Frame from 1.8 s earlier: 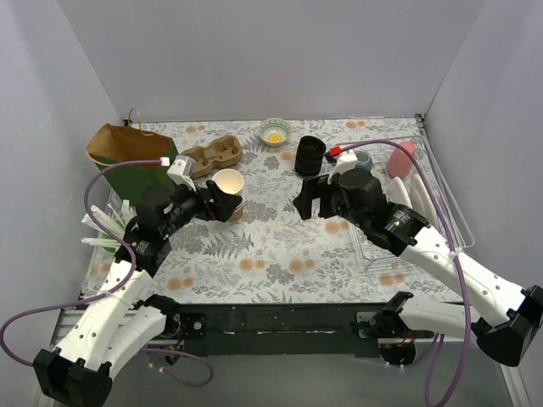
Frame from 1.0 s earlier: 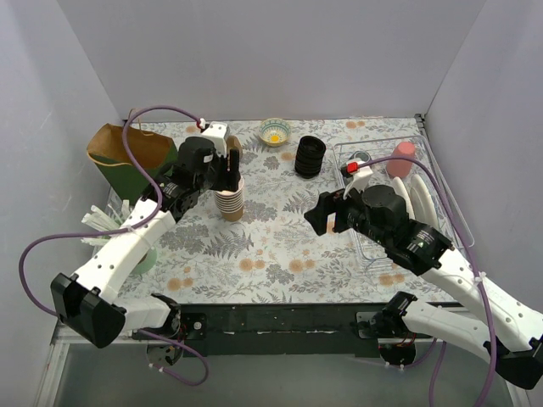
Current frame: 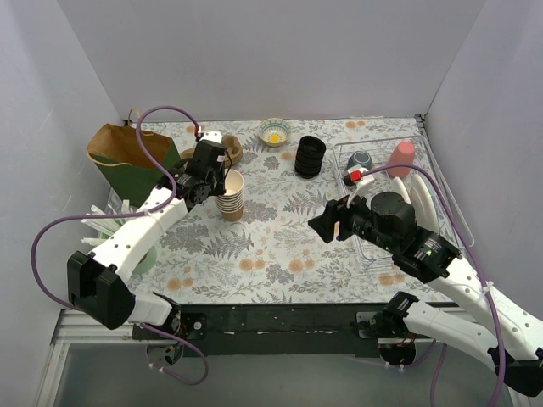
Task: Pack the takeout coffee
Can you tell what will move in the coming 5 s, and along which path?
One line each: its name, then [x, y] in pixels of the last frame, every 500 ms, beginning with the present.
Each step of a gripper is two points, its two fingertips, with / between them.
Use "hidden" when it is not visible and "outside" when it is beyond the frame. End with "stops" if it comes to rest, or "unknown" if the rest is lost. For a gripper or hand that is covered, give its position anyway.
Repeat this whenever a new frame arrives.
brown paper cup: [228, 187] [232, 185] [236, 175] [247, 169] [274, 214] [276, 230] [277, 244] stops
robot's left gripper: [209, 184]/[217, 184] [214, 183]/[216, 183] [218, 171]/[221, 171] [224, 150]/[226, 150] [257, 205]/[259, 205] [262, 231]/[264, 231] [261, 234]/[263, 234] [243, 215]/[273, 220] [220, 213]/[249, 220] [213, 205]/[244, 215] [214, 205]/[244, 216]
robot's right gripper: [309, 220]/[325, 211] [309, 221]/[325, 211] [309, 222]/[325, 212] [309, 222]/[325, 212] [322, 213]/[339, 206] [329, 211]/[348, 206] [327, 214]/[346, 208] [315, 202]/[335, 195] [309, 140]/[324, 135] [298, 144]/[310, 138] [299, 148]/[309, 143]

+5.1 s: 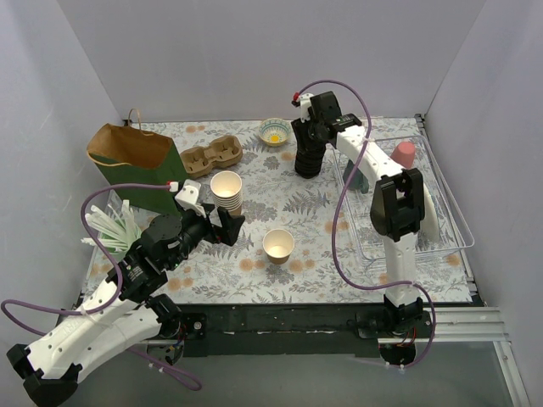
black cup lid: [312, 146] [312, 146] [312, 146] [312, 145] [313, 144] [314, 134] [288, 147] [287, 174] [290, 174] [293, 173] [295, 174]
robot's left gripper: [214, 205]/[244, 216] [214, 205]/[244, 216] [214, 205]/[245, 216] [215, 205]/[245, 216] [215, 205]/[245, 216] [215, 206]/[245, 216] [231, 198]/[256, 212] [240, 184]/[258, 186] [269, 188]/[278, 184] [279, 185]/[283, 183] [287, 186]/[290, 184]
robot's right gripper: [299, 149]/[309, 144] [301, 153]/[305, 151] [302, 152]/[306, 150] [303, 150]/[306, 149] [303, 146]/[305, 145] [302, 136]/[304, 135] [286, 148]/[287, 148] [294, 175]/[293, 174] [299, 175]/[298, 174] stops

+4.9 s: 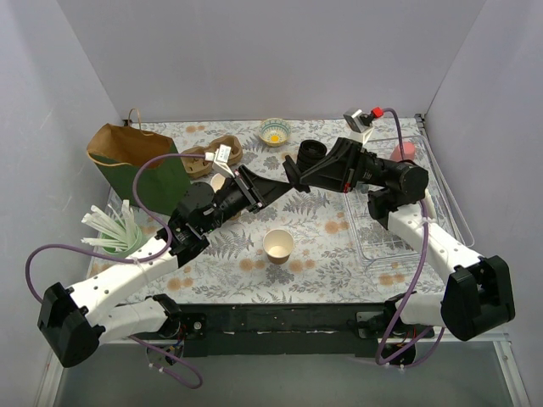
black cup lid: [295, 174] [295, 176] [295, 177] [295, 177] [295, 178] [295, 179] [283, 180] [267, 221] [273, 233] [277, 239] [278, 239]
robot's left gripper: [287, 186]/[290, 184] [283, 189]/[287, 187] [285, 189]/[287, 187] [288, 186]/[289, 185] [289, 185]/[290, 184] [289, 184]/[289, 184] [273, 185]/[275, 184] [250, 223]/[253, 223] [261, 231]/[264, 231] [261, 237]/[264, 237] [264, 236]/[268, 237]
robot's right gripper: [300, 177]/[299, 176] [301, 180]/[300, 179] [301, 177]/[300, 176] [300, 177]/[299, 177] [300, 177]/[299, 177] [300, 180]/[298, 180] [313, 196]/[309, 183] [318, 192]/[336, 180] [322, 211]/[341, 200] [323, 215]/[341, 203] [323, 216]/[342, 203]

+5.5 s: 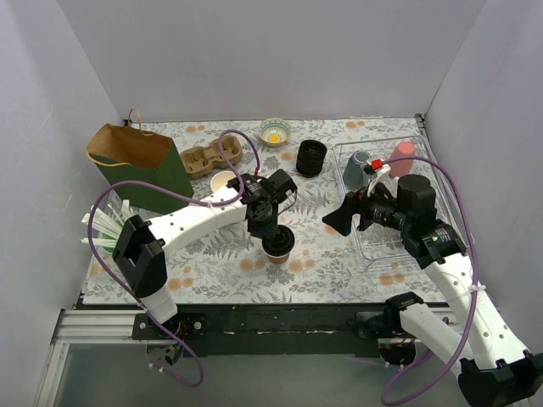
robot's left gripper: [263, 238]/[267, 238] [261, 238]/[266, 238] [255, 234]/[276, 235] [239, 233]/[262, 231] [242, 252]/[261, 250] [244, 254]/[263, 252] [240, 253]/[260, 251] [252, 240]/[270, 237] [261, 242]/[271, 240] [250, 239]/[262, 235] [244, 239]/[253, 236]
robot's right gripper: [323, 217]/[342, 205] [324, 217]/[342, 204] [320, 218]/[337, 206] [289, 238]/[305, 228] [279, 237]/[296, 225] [279, 237]/[294, 226] [280, 236]/[292, 227] [280, 236]/[289, 230] [280, 235]/[287, 230] stops

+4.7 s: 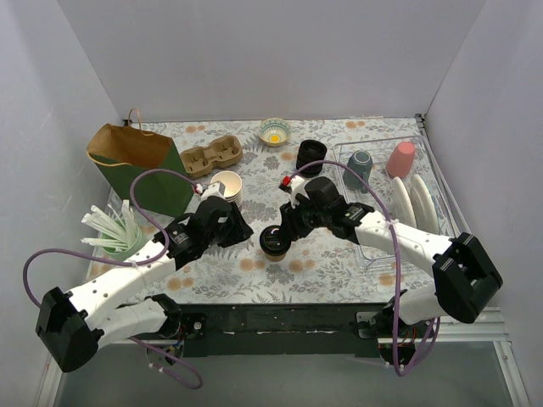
robot's left gripper: [242, 234]/[251, 231] [249, 238]/[258, 235] [254, 239]/[261, 236] [248, 234]/[262, 229] [255, 236]/[270, 232] [255, 240]/[269, 236] [254, 243]/[269, 239] [257, 241]/[270, 237] [260, 208]/[283, 203] [219, 220]/[249, 214] [204, 230]/[234, 223]
robot's right gripper: [279, 233]/[285, 227] [278, 233]/[284, 227] [279, 231]/[285, 225] [281, 231]/[287, 226] [281, 235]/[291, 227] [287, 229]/[295, 224] [292, 238]/[297, 235] [293, 236]/[297, 233] [283, 226]/[298, 217] [274, 230]/[286, 222] [263, 234]/[273, 229]

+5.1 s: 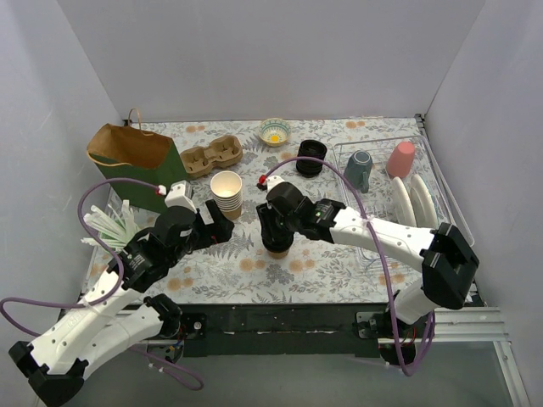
brown paper cup: [277, 242] [279, 235] [292, 223] [308, 209] [320, 199] stops
black cup lid: [277, 237] [279, 231] [293, 218] [309, 204] [321, 193] stops
robot's left gripper: [203, 230]/[233, 223] [201, 232]/[231, 225] [199, 232]/[229, 224] [195, 218]/[227, 210] [185, 181]/[221, 172] [131, 142]/[163, 123] [114, 164]/[139, 143] [121, 170]/[146, 150] [138, 148]/[168, 140] [154, 160]/[172, 157] [158, 160]/[160, 159]
robot's right gripper: [263, 235]/[272, 230] [268, 232]/[269, 232] [284, 219]/[284, 219] [311, 195]/[311, 195] [303, 186]/[314, 182] [311, 195]/[325, 189] stops

